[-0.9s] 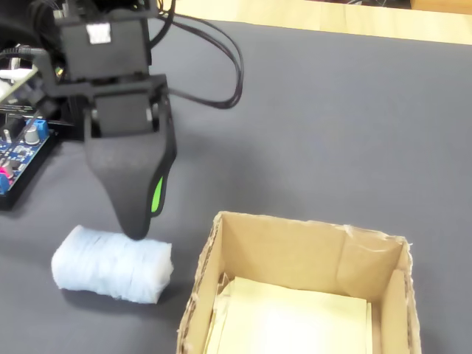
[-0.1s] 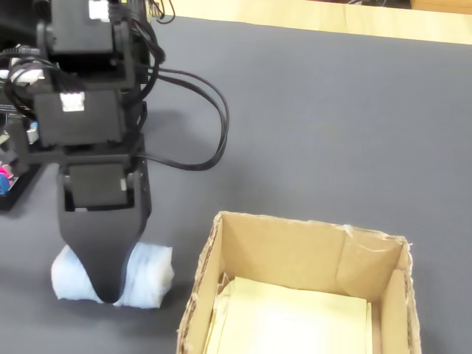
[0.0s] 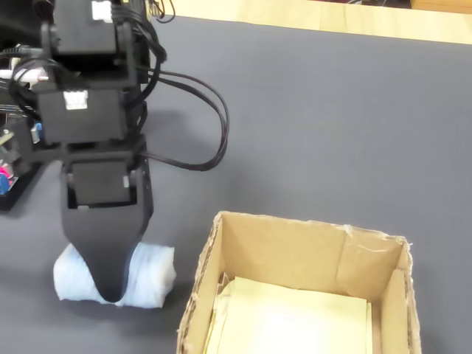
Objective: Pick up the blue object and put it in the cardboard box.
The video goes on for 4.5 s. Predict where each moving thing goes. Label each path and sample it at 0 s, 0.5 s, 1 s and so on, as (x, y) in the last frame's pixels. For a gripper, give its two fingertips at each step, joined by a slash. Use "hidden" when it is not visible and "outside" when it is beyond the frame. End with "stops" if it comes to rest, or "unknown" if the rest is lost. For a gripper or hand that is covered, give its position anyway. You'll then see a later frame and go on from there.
light blue yarn roll: (114, 274) (121, 238) (136, 197) (217, 188) (288, 247) (324, 346) (324, 348) stops
black robot gripper: (112, 300)/(124, 264) (123, 251)/(134, 232) (141, 200)/(147, 198) (229, 187)/(217, 199) (295, 188)/(269, 210) (314, 187)/(280, 214) (309, 150)/(273, 181) (305, 114)/(266, 147) (298, 110)/(260, 144) (294, 114)/(256, 146)

